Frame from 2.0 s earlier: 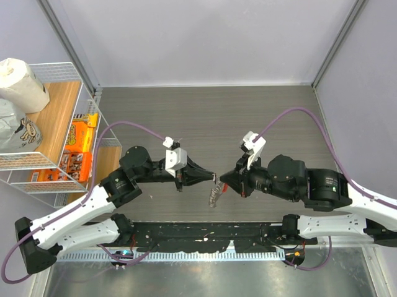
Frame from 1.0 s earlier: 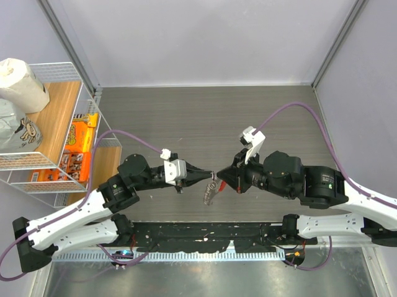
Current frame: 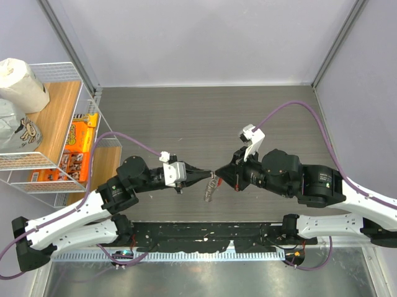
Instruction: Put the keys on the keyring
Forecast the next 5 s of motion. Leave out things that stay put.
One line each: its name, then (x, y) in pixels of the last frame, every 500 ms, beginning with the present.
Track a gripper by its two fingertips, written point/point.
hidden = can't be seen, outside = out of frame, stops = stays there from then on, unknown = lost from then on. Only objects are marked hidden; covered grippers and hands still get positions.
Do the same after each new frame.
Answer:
small dark key: (210, 174) (209, 173) (208, 173) (209, 174) (212, 170) (213, 174) (214, 174) (217, 176) (218, 179) (213, 187) (212, 186)
robot's left gripper: (211, 173)/(211, 173) (209, 172)/(209, 172) (210, 173)/(210, 173) (211, 174)/(211, 174) (211, 175)/(211, 175) (212, 176)/(212, 176) (211, 178)/(212, 184) (205, 171)/(207, 181) (206, 169)/(208, 180) (209, 173)/(209, 183) (210, 177)/(210, 184)

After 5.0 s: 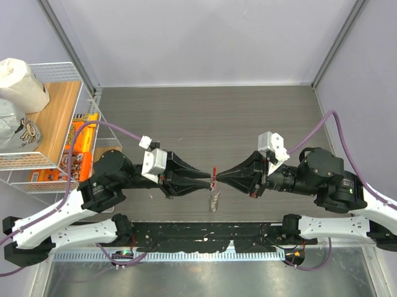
red-handled keyring holder: (214, 189) (216, 190) (217, 189) (218, 189) (215, 192) (211, 194) (205, 198) (204, 198) (203, 197) (203, 196) (206, 193)
small dark key: (212, 186) (213, 185) (213, 186) (214, 186) (210, 187) (206, 188) (201, 190) (200, 191) (199, 190) (200, 190) (203, 188)
robot's left gripper: (210, 177)/(210, 184) (212, 180)/(212, 182) (214, 180)/(214, 180) (215, 178)/(215, 178) (213, 180)/(213, 180) (207, 184)/(207, 184) (203, 187)/(203, 187) (202, 187)/(202, 187) (201, 187)/(201, 187) (200, 187)/(200, 187) (202, 184)/(202, 184)
robot's right gripper: (216, 176)/(216, 175) (216, 175)/(216, 175) (216, 175)/(216, 175) (220, 177)/(220, 176) (230, 183)/(232, 170) (220, 186)/(222, 173) (211, 191)/(212, 180) (209, 191)/(210, 181) (205, 192)/(206, 182) (204, 187)/(204, 187) (209, 185)/(209, 185)

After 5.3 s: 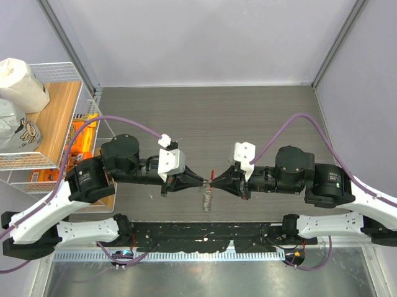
red-handled keyring holder: (208, 191) (218, 187) (224, 185) (214, 191) (211, 194) (215, 189) (214, 191) (214, 193) (214, 194) (209, 196) (208, 198)
small dark key: (205, 187) (210, 187) (215, 187) (210, 188) (206, 190) (207, 189) (208, 189) (209, 189) (207, 190) (203, 195) (201, 198)
robot's left gripper: (203, 182)/(203, 183) (209, 185)/(208, 187) (213, 183)/(213, 188) (201, 175)/(201, 186) (207, 171)/(207, 182) (211, 178)/(210, 186) (214, 183)/(214, 183) (216, 180)/(216, 180) (213, 182)/(213, 182) (208, 189)/(208, 189) (206, 193)/(206, 193)
robot's right gripper: (211, 182)/(211, 181) (213, 180)/(213, 180) (216, 180)/(216, 179) (217, 181)/(217, 181) (216, 183)/(216, 182) (215, 181)/(215, 181) (215, 181)/(215, 180) (217, 182)/(218, 179) (226, 188)/(226, 175) (214, 195)/(214, 183) (211, 195)/(212, 184)

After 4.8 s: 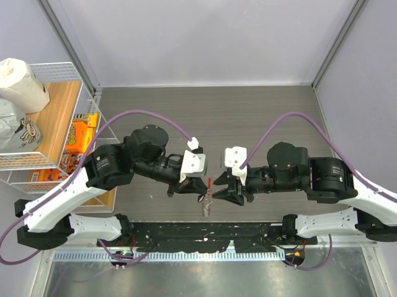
red-handled keyring holder: (208, 197) (207, 198) (207, 198) (210, 198) (216, 197) (217, 193) (214, 192) (214, 192) (216, 191) (216, 191) (213, 190)
small dark key: (201, 198) (201, 198) (200, 199) (203, 198) (209, 194) (211, 190) (210, 190) (212, 188) (211, 188) (209, 188) (207, 187)
robot's left gripper: (207, 192)/(207, 192) (206, 194)/(206, 194) (206, 193)/(206, 193) (206, 191)/(206, 192) (203, 178)/(203, 188) (211, 181)/(211, 186) (213, 183)/(213, 185) (213, 183)/(213, 184) (212, 182)/(211, 184) (211, 181)/(211, 181) (211, 180)/(211, 180)
robot's right gripper: (213, 195)/(214, 184) (209, 195)/(210, 185) (208, 194)/(208, 188) (208, 192)/(208, 191) (216, 188)/(216, 187) (216, 181)/(217, 181) (215, 181)/(215, 181) (212, 180)/(212, 180) (208, 178)/(208, 178) (210, 178)/(210, 178) (215, 182)/(216, 177)

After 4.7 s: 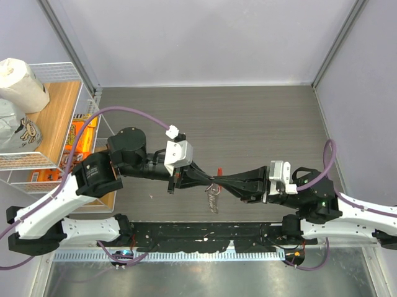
red-handled keyring holder: (215, 191) (212, 190) (208, 194) (209, 199) (209, 201) (206, 199) (210, 195) (212, 193) (212, 190) stops
small dark key: (208, 188) (207, 187) (204, 192) (204, 197) (204, 197) (203, 196) (206, 193) (207, 189) (205, 186) stops
robot's left gripper: (212, 181)/(212, 181) (210, 181)/(210, 181) (209, 187)/(209, 187) (207, 192)/(207, 192) (207, 192)/(207, 192) (206, 191)/(206, 191) (203, 184)/(202, 191) (206, 176)/(206, 180) (209, 178)/(209, 178) (203, 175)/(203, 177) (205, 176)/(205, 178)
robot's right gripper: (211, 179)/(211, 178) (220, 185)/(222, 177) (221, 190)/(222, 177) (215, 194)/(216, 182) (210, 193)/(211, 181) (208, 189)/(208, 188) (212, 186)/(213, 186) (212, 181)/(212, 181) (213, 178)/(213, 177) stops

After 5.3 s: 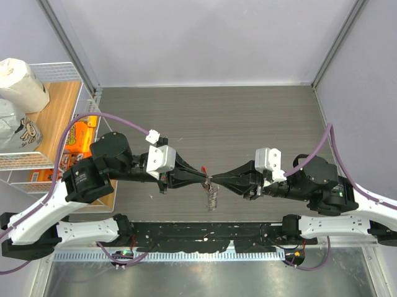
red-handled keyring holder: (210, 189) (211, 187) (211, 187) (210, 186) (207, 185) (205, 184) (214, 180) (219, 180) (216, 185) (219, 180) (217, 181)
small dark key: (205, 186) (206, 186) (208, 185) (208, 184) (208, 184) (209, 182) (214, 176) (218, 172) (217, 175) (211, 168) (202, 171)
robot's left gripper: (206, 178)/(206, 179) (208, 177)/(208, 178) (208, 176)/(208, 181) (209, 176)/(209, 181) (210, 177)/(210, 181) (200, 176)/(200, 185) (189, 175)/(188, 186) (194, 176)/(195, 188) (195, 176)/(196, 190) (193, 177)/(195, 191) (190, 178)/(193, 192)
robot's right gripper: (211, 177)/(211, 177) (212, 176)/(212, 175) (212, 175)/(212, 174) (211, 176)/(211, 176) (209, 176)/(209, 176) (214, 173)/(214, 173) (220, 167)/(220, 167) (219, 170)/(219, 169) (222, 174)/(222, 173) (217, 165)/(218, 165) (202, 166)/(206, 164)

